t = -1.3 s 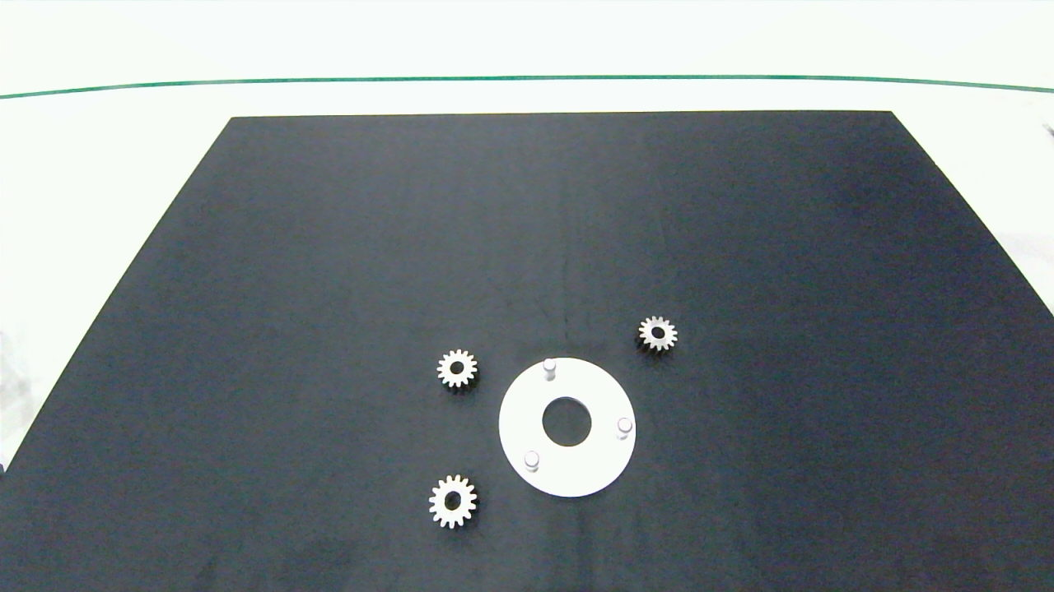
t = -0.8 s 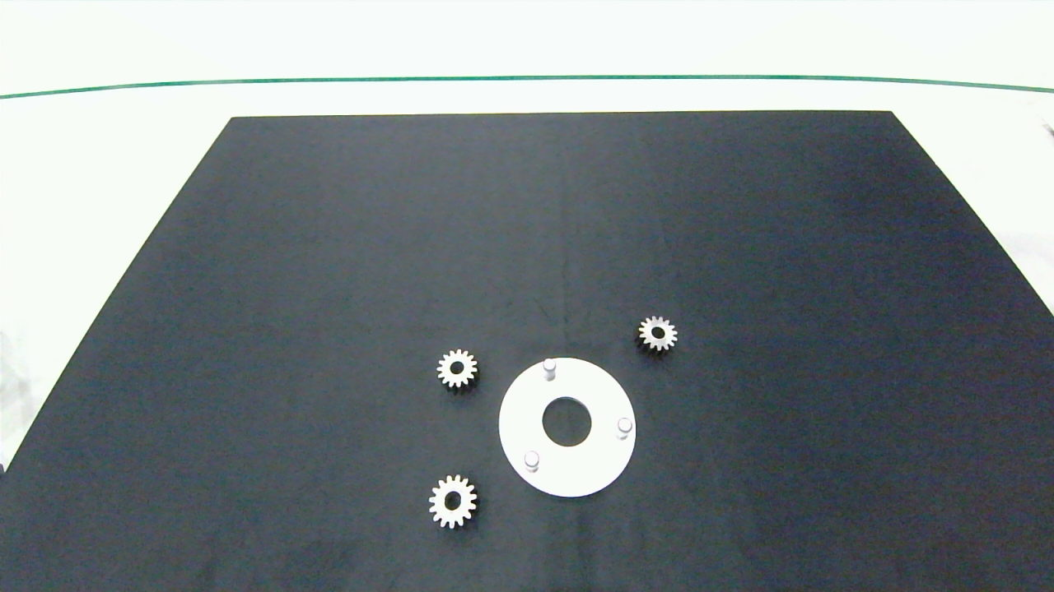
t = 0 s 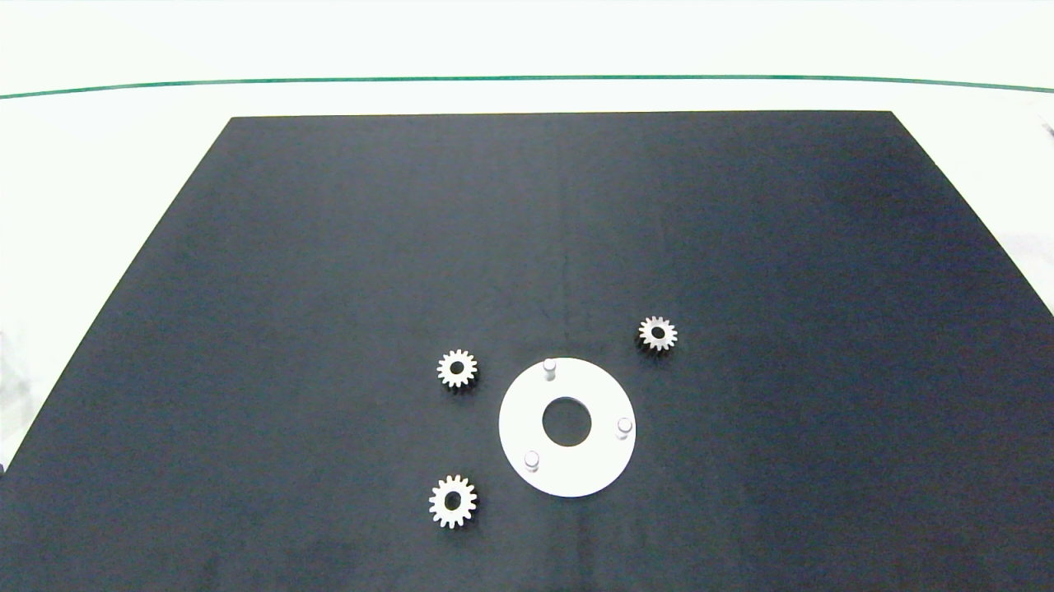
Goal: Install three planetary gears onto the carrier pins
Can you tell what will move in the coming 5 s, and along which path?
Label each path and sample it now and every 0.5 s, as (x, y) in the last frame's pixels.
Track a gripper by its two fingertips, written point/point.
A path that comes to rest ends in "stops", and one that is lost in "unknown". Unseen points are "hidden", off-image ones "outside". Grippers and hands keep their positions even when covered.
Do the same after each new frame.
robot's left gripper: outside outside outside outside/(90, 526) outside/(122, 408) outside/(146, 333) (72, 292)/(220, 295) (145, 287)/(278, 293) (169, 314)/(300, 317) (154, 331)/(289, 325) (138, 347)/(276, 341)
robot's right gripper: outside outside outside outside (891, 410)/(975, 357) (804, 384)/(870, 320) (805, 371)/(871, 309) (808, 373)/(873, 311) (786, 375)/(849, 317) (741, 344)/(803, 296) (699, 351)/(755, 304)

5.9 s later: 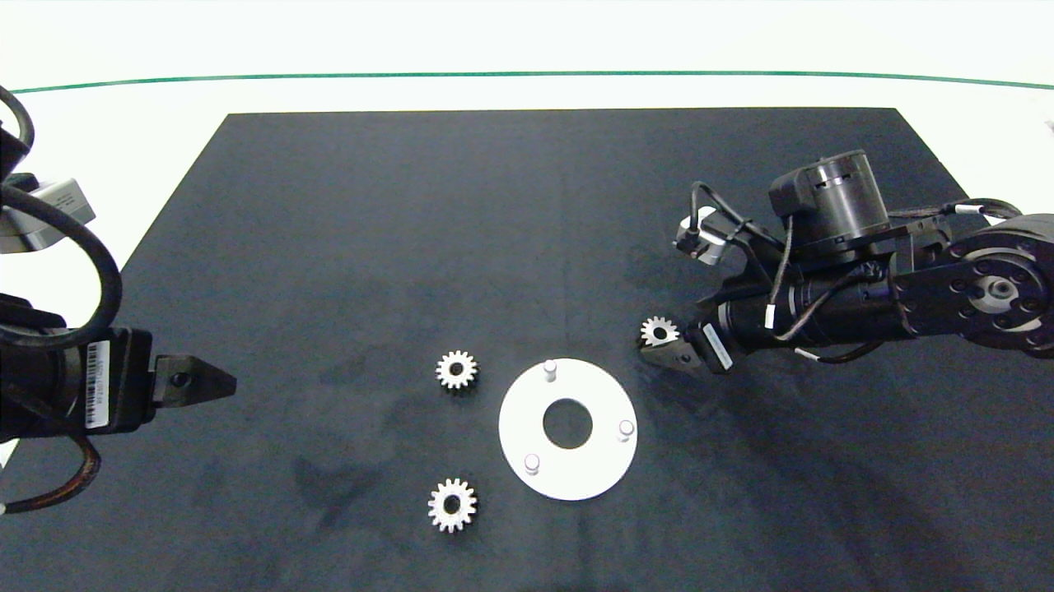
small white gear: (659, 335) (659, 335) (659, 335) (659, 335) (658, 336) (659, 340) (670, 355) (670, 381) (655, 407) (639, 410) (634, 416)
robot's left gripper: (66, 385)/(220, 377) (32, 409)/(192, 401) (10, 417)/(173, 408) (12, 425)/(174, 416) (7, 421)/(170, 412) (1, 425)/(165, 415) outside/(156, 437) outside/(136, 443) stops
robot's right gripper: (646, 346)/(699, 300) (633, 353)/(681, 309) (635, 350)/(675, 313) (640, 347)/(671, 318) (640, 346)/(663, 324) (646, 342)/(661, 328) (667, 352)/(675, 342) (658, 396)/(666, 382) (643, 411)/(651, 396) (629, 413)/(637, 399) (625, 419)/(632, 405)

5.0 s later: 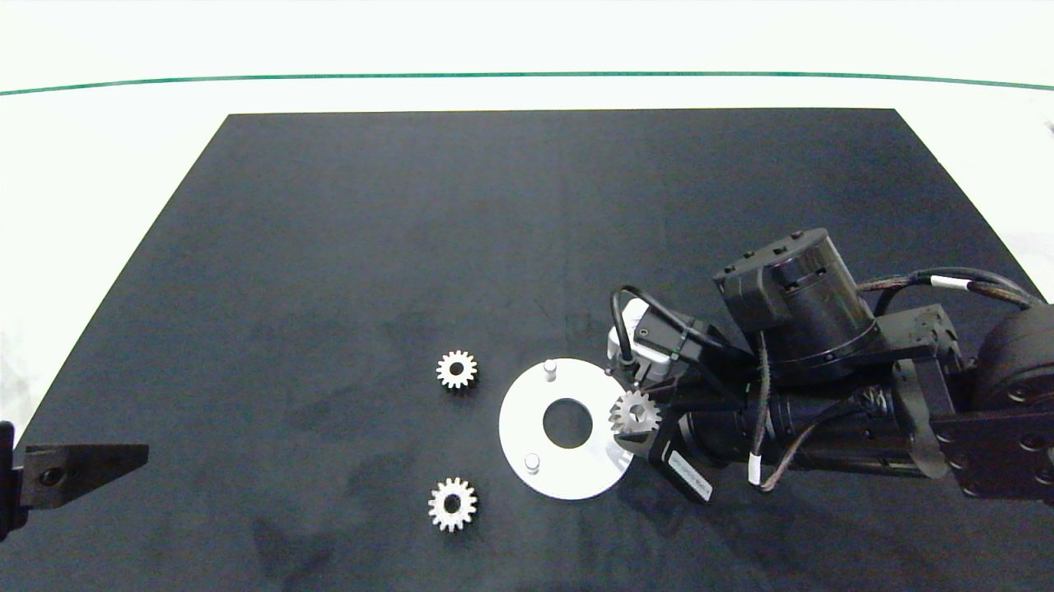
robot's right gripper: (625, 419)/(632, 405) (622, 423)/(630, 409) (620, 427)/(627, 413) (615, 418)/(623, 404) (618, 423)/(625, 409) (620, 427)/(628, 413) (622, 430)/(630, 415) (604, 464)/(650, 378) (601, 468)/(650, 384) (622, 424)/(680, 340) (649, 406)/(708, 329)

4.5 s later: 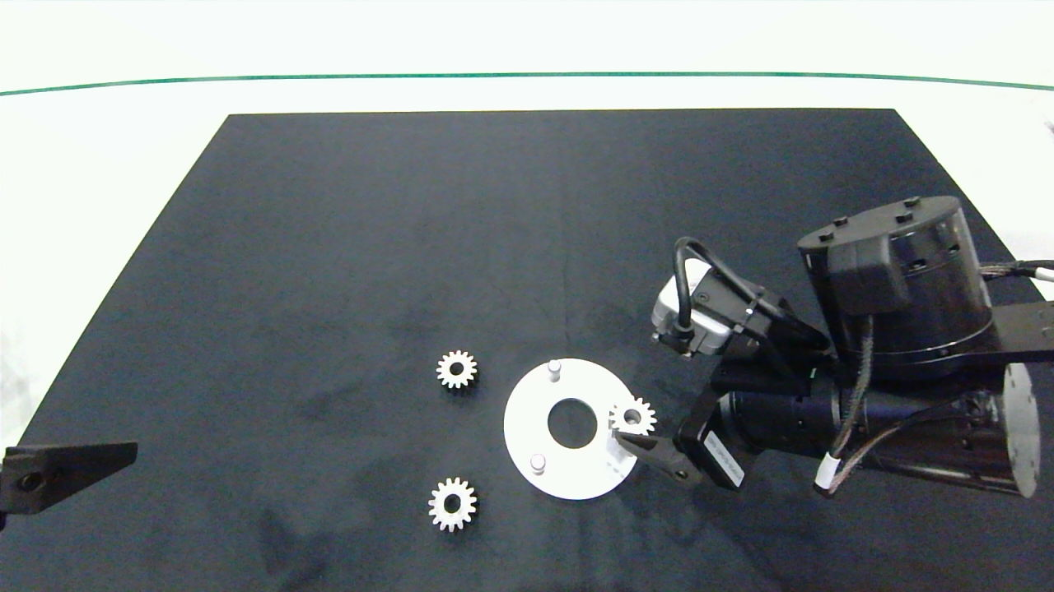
robot's left gripper: outside/(118, 441) outside/(111, 442) outside/(110, 442) outside/(101, 452) outside/(99, 453) outside/(94, 454) outside/(89, 460) outside/(88, 461) outside/(84, 463) stops
robot's right gripper: (620, 428)/(677, 343) (648, 405)/(707, 328) (658, 426)/(715, 349) (667, 427)/(722, 352) (669, 432)/(722, 355) (672, 440)/(724, 363) (673, 424)/(728, 344) (658, 404)/(716, 328) (661, 424)/(715, 347) (655, 410)/(712, 334) (661, 407)/(719, 332)

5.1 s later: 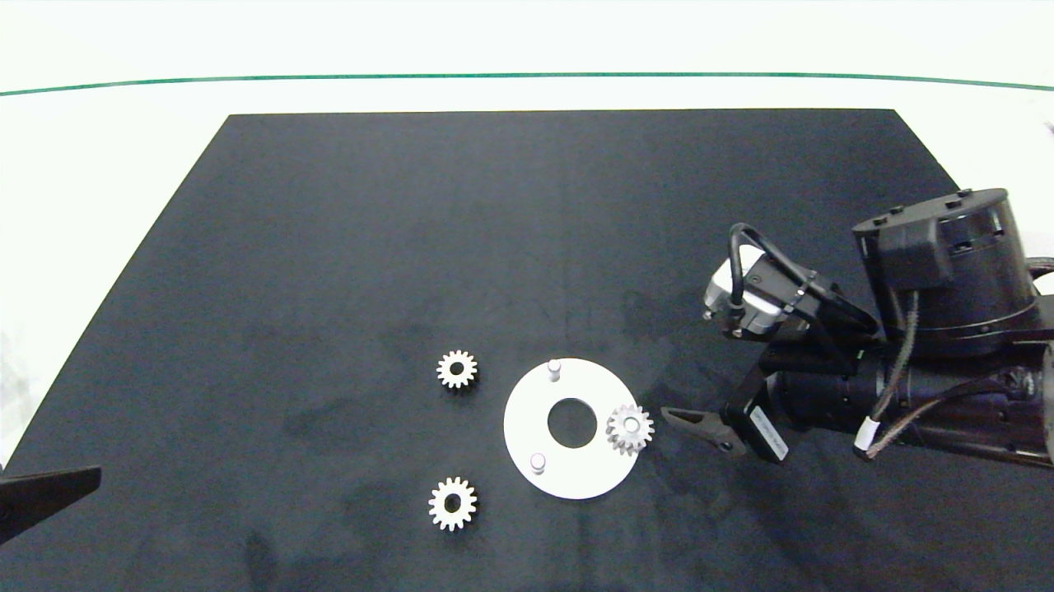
robot's left gripper: outside/(78, 466) outside/(97, 501) (29, 479)/(162, 522) (238, 467)/(336, 542) (347, 485)/(421, 582) (408, 460)/(475, 554) (433, 458)/(491, 536) (435, 467)/(483, 531) (442, 474)/(482, 522) (448, 485)/(479, 519) (448, 496)/(468, 518)
robot's right gripper: (669, 404)/(727, 329) (796, 420)/(869, 343) (898, 428)/(988, 351) (903, 400)/(994, 324) (913, 388)/(1008, 312) (916, 391)/(1011, 314) (912, 395)/(1006, 317) (908, 400)/(1001, 321) stops

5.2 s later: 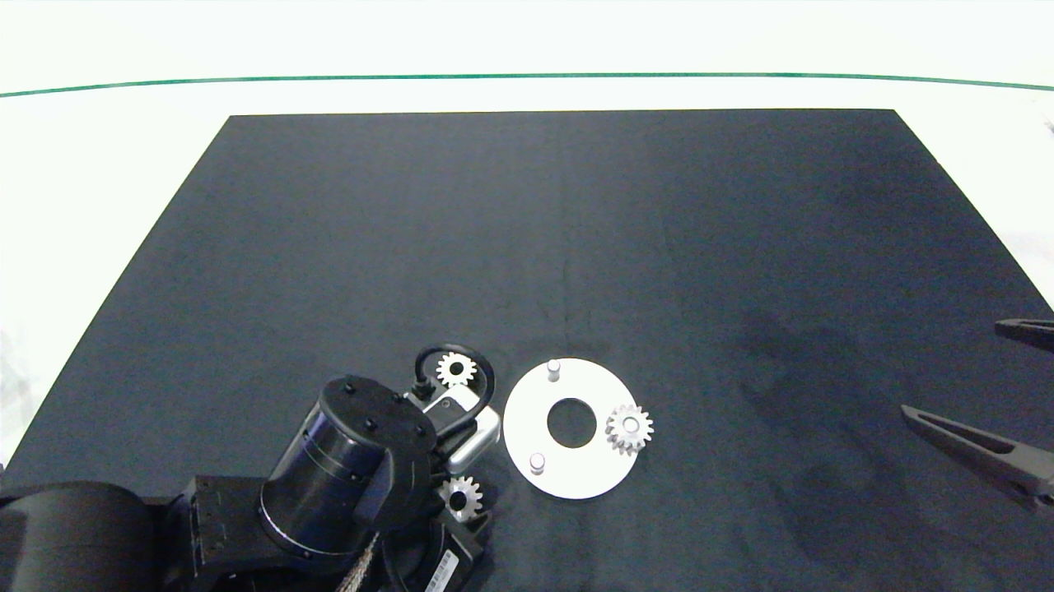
small white gear: (459, 500) (502, 480) (545, 460) (551, 458) (540, 449) (533, 456) (527, 462) stops
robot's left gripper: (457, 481)/(472, 498) (508, 446)/(524, 462) (531, 447)/(546, 463) (538, 441)/(553, 457) (528, 436)/(543, 451) (491, 410)/(566, 489) (475, 393)/(555, 466) (340, 347)/(434, 392) (302, 326)/(402, 370) (344, 292)/(437, 340) (304, 294)/(399, 338)
robot's right gripper: (907, 403)/(1000, 322) (915, 400)/(1010, 319) (916, 400)/(1011, 319) (915, 403)/(1009, 320) (912, 409)/(1005, 323) (909, 415)/(999, 327) (909, 416)/(999, 328) (928, 418)/(1022, 327) (927, 420)/(1022, 330) (929, 413)/(1025, 324) (961, 392)/outside

